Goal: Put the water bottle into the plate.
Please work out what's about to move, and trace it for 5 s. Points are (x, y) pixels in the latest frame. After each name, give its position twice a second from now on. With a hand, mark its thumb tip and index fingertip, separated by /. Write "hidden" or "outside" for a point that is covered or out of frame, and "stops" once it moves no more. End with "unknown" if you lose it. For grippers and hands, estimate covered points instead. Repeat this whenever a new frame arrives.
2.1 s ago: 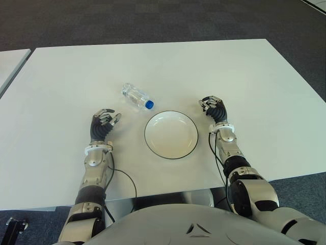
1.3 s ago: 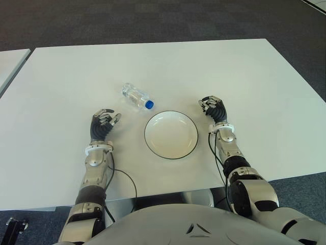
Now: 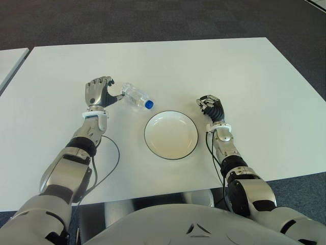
clear water bottle with blue cap: (137, 96) (137, 95) (141, 95) (144, 96) (144, 96) (142, 98) (134, 101) (133, 102) (134, 99) stops
left robot hand: (124, 95)/(113, 83) (132, 100)/(121, 77) (137, 102)/(127, 81) (139, 105)/(133, 83) (137, 106)/(136, 84) (133, 106)/(137, 85) (125, 106)/(132, 86) (121, 106)/(128, 87) (119, 107)/(121, 88) (121, 107)/(119, 89) (122, 106)/(120, 89)

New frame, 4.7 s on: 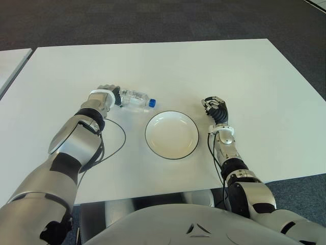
clear water bottle with blue cap: (136, 99) (137, 99) (138, 99) (139, 99) (140, 98) (141, 96) (142, 93) (144, 91) stops
left robot hand: (121, 107)/(120, 89) (122, 106)/(120, 89) (123, 105)/(121, 89) (124, 105)/(122, 89) (125, 104)/(122, 88) (128, 101)/(122, 85) (133, 95)/(129, 78) (139, 90)/(135, 70) (141, 91)/(139, 71) (143, 92)/(143, 72) (143, 96)/(145, 77)

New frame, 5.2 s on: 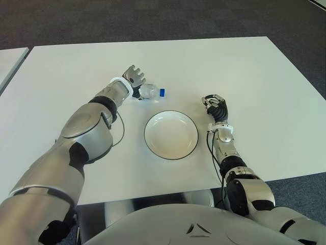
clear water bottle with blue cap: (146, 91) (147, 91) (146, 95) (145, 97) (145, 97) (144, 97) (143, 97) (143, 97) (143, 95) (142, 95) (141, 93)
left robot hand: (143, 99)/(145, 80) (143, 100)/(146, 82) (143, 104)/(147, 85) (141, 106)/(147, 86) (141, 106)/(146, 87) (139, 106)/(142, 87) (136, 107)/(139, 86) (135, 107)/(137, 86) (135, 107)/(136, 86) (135, 107)/(134, 86) (134, 104)/(132, 83)

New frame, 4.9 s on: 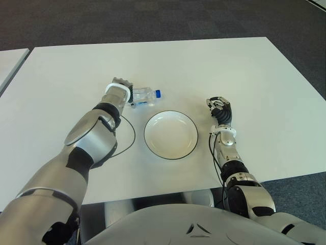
clear water bottle with blue cap: (141, 95) (140, 83) (140, 70) (142, 54) (143, 46) (151, 56) (165, 85) (165, 113) (170, 125) (173, 129) (172, 137)
left robot hand: (134, 107)/(132, 85) (136, 92)/(129, 74) (138, 78)/(127, 62) (139, 63)/(127, 46) (144, 54)/(131, 32) (154, 61)/(143, 35) (166, 90)/(165, 65) (166, 119)/(171, 95) (168, 133)/(179, 108) (169, 140)/(183, 113) (169, 149)/(184, 124)

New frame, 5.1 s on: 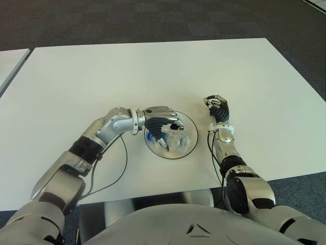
clear water bottle with blue cap: (171, 140) (170, 135) (172, 133) (173, 131) (172, 129) (171, 128) (170, 129) (169, 130) stops
left robot hand: (169, 151)/(183, 128) (171, 150)/(183, 131) (173, 146)/(194, 126) (172, 144)/(195, 124) (173, 141)/(195, 119) (174, 134)/(192, 107) (174, 118)/(184, 85) (173, 102)/(176, 62) (161, 89)/(152, 48) (139, 88)/(123, 64) (124, 104)/(109, 90)

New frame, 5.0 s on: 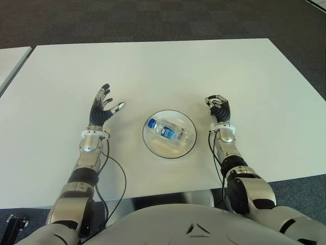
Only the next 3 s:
left robot hand: (124, 104)/(109, 90) (124, 105)/(112, 96) (124, 107)/(115, 101) (124, 108)/(118, 106) stops
right robot hand: (206, 99)/(209, 98) (204, 100)/(207, 98) (202, 100)/(204, 99) stops

